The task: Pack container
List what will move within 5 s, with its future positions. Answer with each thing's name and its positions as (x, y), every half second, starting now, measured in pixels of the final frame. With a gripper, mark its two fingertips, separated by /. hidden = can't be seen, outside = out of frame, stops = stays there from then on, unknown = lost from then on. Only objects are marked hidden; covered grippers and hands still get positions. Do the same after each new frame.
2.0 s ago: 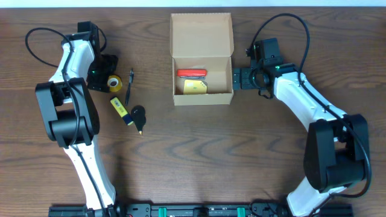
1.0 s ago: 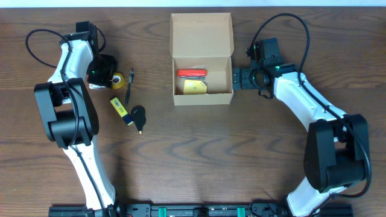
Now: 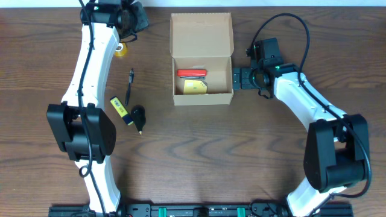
yellow tape roll: (119, 49) (119, 49) (119, 49) (119, 49) (119, 49) (119, 49) (119, 49) (119, 49) (119, 50) (119, 52) (134, 30)
robot's left gripper: (137, 22)/(137, 22) (116, 13)/(134, 4) (109, 24)/(128, 2) (101, 51)/(114, 28) (99, 45)/(124, 35) (103, 42)/(128, 40) (106, 44)/(131, 42) (107, 47)/(131, 45) (111, 47)/(126, 45) (112, 49)/(124, 47) (123, 22)/(138, 23)

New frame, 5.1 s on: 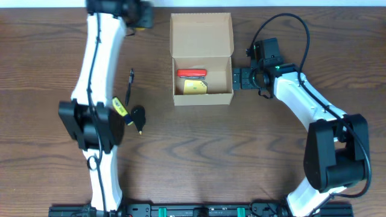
yellow tape roll: (139, 23) hidden (202, 48) (215, 61) (216, 64) (217, 68) (220, 68) (222, 67) (221, 71) (219, 76) (218, 77)
robot's left gripper: (140, 13)/(155, 16) (183, 34)/(193, 45) (201, 39)/(207, 50) (217, 54)/(221, 66) (218, 56)/(222, 68) (218, 60)/(222, 72) (222, 61)/(226, 72) (224, 58)/(228, 70) stops

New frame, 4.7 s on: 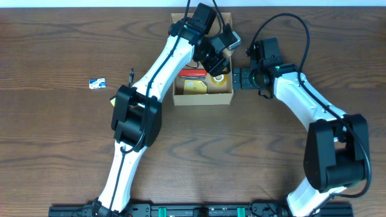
robot's left gripper: (222, 59)/(230, 71) (221, 58)/(230, 71) (193, 25)/(207, 42) (136, 7)/(140, 8) (129, 25)/(129, 25) (144, 26)/(145, 26) (118, 28)/(119, 27) (101, 53)/(101, 53) (139, 71)/(139, 71) (142, 101)/(142, 101) (147, 118)/(150, 118)

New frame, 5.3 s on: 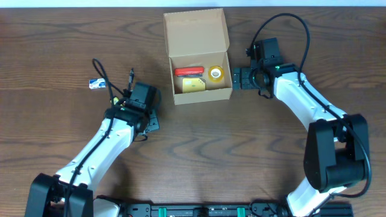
black correction tape dispenser: hidden (139, 118) (139, 118) (139, 118) (139, 118) (139, 118) (139, 117) (140, 111) (138, 71) hidden hidden
robot's left gripper: (138, 124)/(153, 120) (131, 116)/(146, 111) (136, 113)/(149, 109) (136, 112)/(151, 107) (131, 115)/(151, 109) (133, 115)/(152, 109) (136, 115)/(150, 111) (139, 114)/(150, 111) (138, 63)/(151, 63) (151, 38)/(163, 44) (174, 38)/(183, 48)

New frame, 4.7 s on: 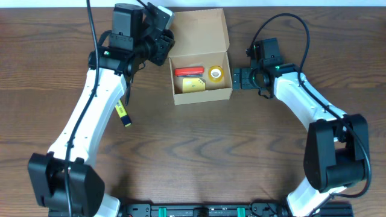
robot's left gripper: (161, 35)/(172, 42) (193, 51)/(199, 62) (199, 73)/(203, 84) (201, 78)/(204, 89) (201, 77)/(204, 88) (200, 80)/(203, 91) (197, 82)/(200, 93) (196, 82)/(199, 94) (195, 81)/(198, 95) (188, 49)/(193, 65) (143, 32)/(156, 43)

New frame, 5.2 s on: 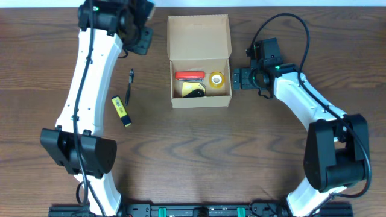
robot's left gripper: (132, 41)/(141, 44) (100, 53)/(101, 53) (79, 65)/(79, 65) (81, 71)/(82, 68) (91, 85)/(89, 72) (99, 91)/(97, 81) (98, 89)/(94, 72) (100, 92)/(96, 75) (94, 90)/(90, 73) (95, 87)/(92, 70) (97, 85)/(96, 73)

